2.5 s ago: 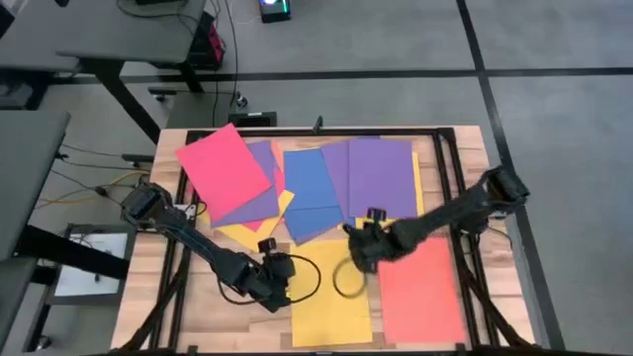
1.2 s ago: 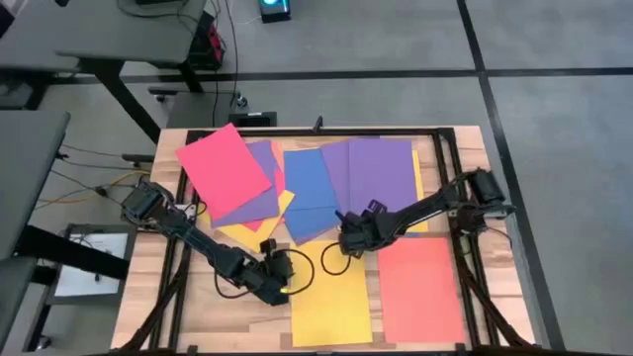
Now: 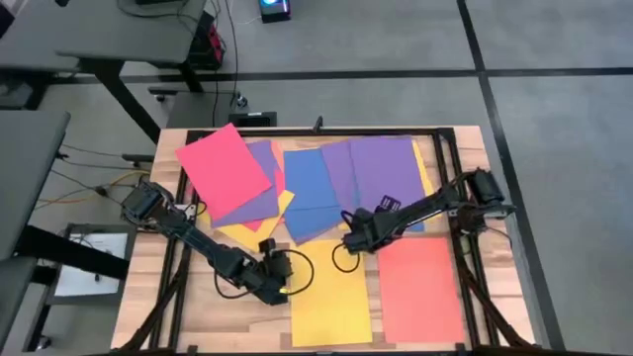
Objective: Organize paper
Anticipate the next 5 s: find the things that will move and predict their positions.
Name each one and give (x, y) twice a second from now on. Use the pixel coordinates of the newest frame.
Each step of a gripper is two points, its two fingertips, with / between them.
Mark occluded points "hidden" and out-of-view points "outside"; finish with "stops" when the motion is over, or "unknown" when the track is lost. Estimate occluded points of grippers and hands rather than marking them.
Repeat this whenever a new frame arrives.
purple paper sheet: (388, 176) (388, 176) (388, 176) (388, 176) (388, 176) (389, 175) (389, 174) (383, 185) (369, 205) (363, 207) (357, 209)
yellow paper sheet: (400, 182) (400, 182) (400, 182) (400, 182) (400, 182) (400, 180) (400, 179) (391, 191) (374, 215) (364, 227) (353, 239)
right gripper: (344, 214)/(358, 217) (359, 229)/(372, 229) (373, 245)/(385, 241) (377, 246)/(390, 241) (371, 237)/(385, 231) (368, 226)/(380, 221) (367, 220)/(374, 218) (361, 230)/(364, 229) (347, 252)/(350, 251) (338, 264)/(340, 262) (328, 275)/(330, 273)

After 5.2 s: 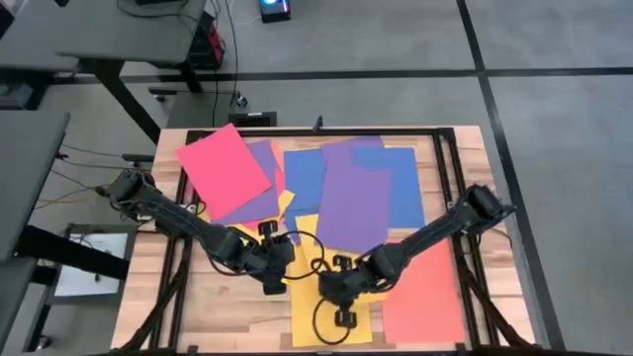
purple paper sheet: (355, 210) (349, 217) (347, 221) (347, 221) (347, 221) (347, 221) (348, 222) (348, 222) (352, 217) (355, 209) (355, 205)
yellow paper sheet: (349, 244) (340, 264) (336, 272) (332, 277) (328, 280) stops
left gripper: (286, 267)/(286, 271) (286, 266)/(286, 270) (285, 266)/(285, 270) (281, 271)/(280, 275) (276, 283)/(275, 287) (282, 295)/(282, 298) (286, 299)/(286, 302) (276, 288)/(276, 291) (295, 280)/(295, 283) (303, 277)/(303, 280) (304, 277)/(304, 280)
right gripper: (324, 280)/(326, 278) (315, 297)/(317, 294) (311, 302)/(315, 305) (328, 299)/(332, 309) (348, 298)/(351, 310) (351, 301)/(353, 312) (351, 307)/(353, 317) (356, 294)/(358, 305) (353, 233)/(355, 237) (355, 200)/(358, 202) (354, 201)/(357, 203)

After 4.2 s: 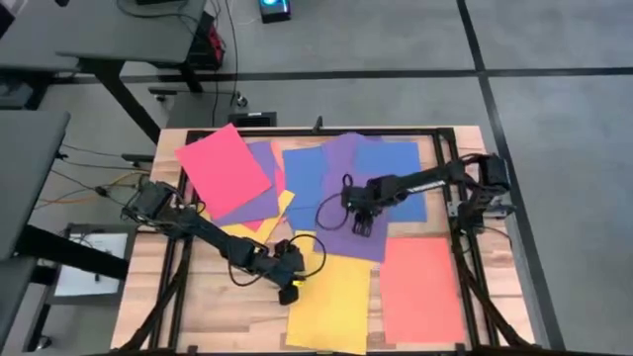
purple paper sheet: (353, 215) (357, 205) (354, 206) (357, 194) (354, 203) (353, 204) (353, 205) (353, 205) (353, 204) (345, 198) (346, 201)
blue paper sheet: (390, 182) (395, 177) (391, 184) (396, 171) (392, 192) (392, 193) (392, 193) (392, 193) (391, 193) (387, 196) (387, 197)
left gripper: (303, 277)/(303, 280) (304, 277)/(304, 280) (304, 277)/(304, 280) (304, 278)/(304, 281) (302, 279)/(302, 282) (297, 294)/(297, 297) stops
right gripper: (351, 209)/(354, 211) (357, 195)/(360, 197) (352, 206)/(355, 208) (355, 190)/(358, 192) (352, 198)/(355, 200) (348, 218)/(351, 220) (347, 222)/(350, 225) (349, 209)/(352, 212) (351, 207)/(354, 210) (343, 191)/(346, 194) (347, 213)/(350, 216)

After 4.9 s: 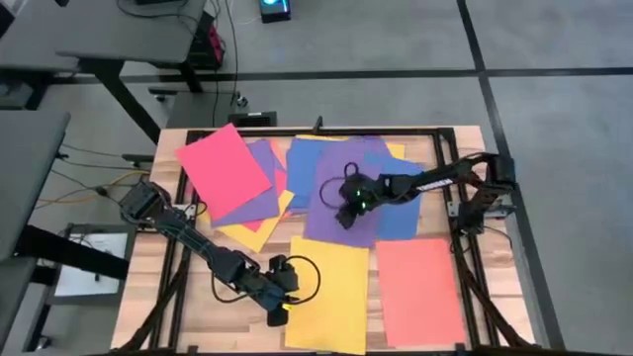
purple paper sheet: (346, 201) (347, 202) (347, 202) (342, 200) (334, 193) stops
left gripper: (298, 299)/(298, 302) (294, 300)/(294, 303) (294, 300)/(294, 303) (294, 300)/(294, 303) (294, 300)/(294, 303) (295, 299)/(295, 303) (298, 295)/(297, 306) (299, 294)/(298, 307) (296, 293)/(295, 306) (290, 291)/(289, 303) (283, 289)/(282, 302)
right gripper: (343, 208)/(346, 211) (363, 232)/(366, 235) (377, 237)/(380, 240) (361, 230)/(364, 233) (347, 214)/(350, 217) (351, 232)/(355, 235) (353, 239)/(358, 242) (352, 240)/(357, 244) (354, 245)/(358, 249) (363, 252)/(368, 256) (373, 267)/(378, 273)

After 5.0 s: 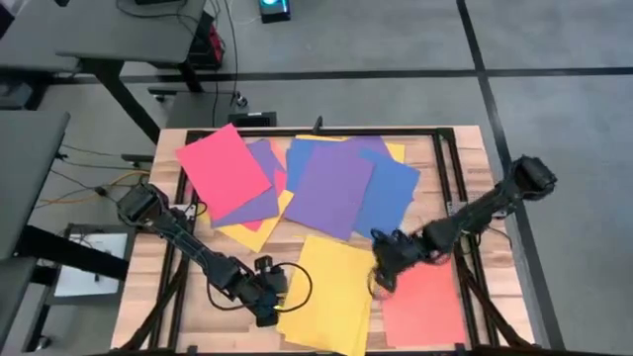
left gripper: (283, 289)/(282, 302) (279, 294)/(278, 307) (285, 299)/(284, 311) (282, 302)/(280, 313) (285, 302)/(283, 313) (286, 302)/(284, 314) (285, 303)/(284, 315) (281, 303)/(280, 315) (277, 270)/(276, 284) (276, 217)/(274, 231) (276, 193)/(273, 206)
right gripper: (373, 267)/(378, 273) (375, 287)/(377, 297) (373, 288)/(375, 298) (372, 287)/(374, 297) (370, 284)/(372, 294) (367, 281)/(369, 291) (364, 278)/(366, 288) (362, 276)/(364, 286) (360, 267)/(362, 277) (363, 246)/(368, 259) (367, 217)/(370, 229)

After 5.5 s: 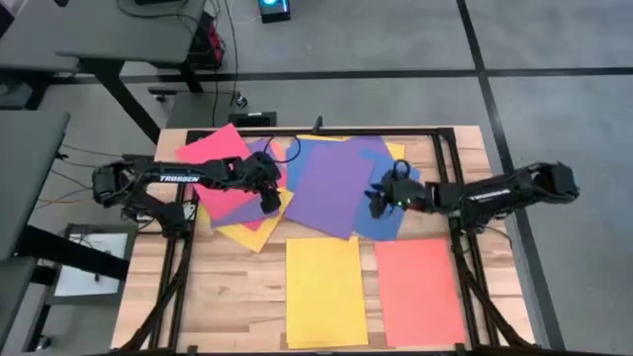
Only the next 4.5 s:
purple paper sheet: (329, 191) (329, 191) (333, 191) (336, 194) (335, 197) (316, 215) (271, 259) (240, 290) (235, 291) (238, 285)
left gripper: (279, 186)/(276, 199) (291, 184)/(294, 196) (307, 193)/(309, 203) (313, 201)/(315, 210) (296, 189)/(300, 200) (276, 190)/(279, 204) (257, 208)/(257, 225) (253, 217)/(252, 234) stops
right gripper: (370, 185)/(364, 193) (374, 185)/(368, 193) (366, 185)/(364, 195) (360, 190)/(359, 196) (354, 197)/(353, 201) (334, 216)/(334, 218) (291, 256)/(292, 259) (260, 284)/(261, 286) (254, 277)/(254, 284) (266, 254)/(264, 271)

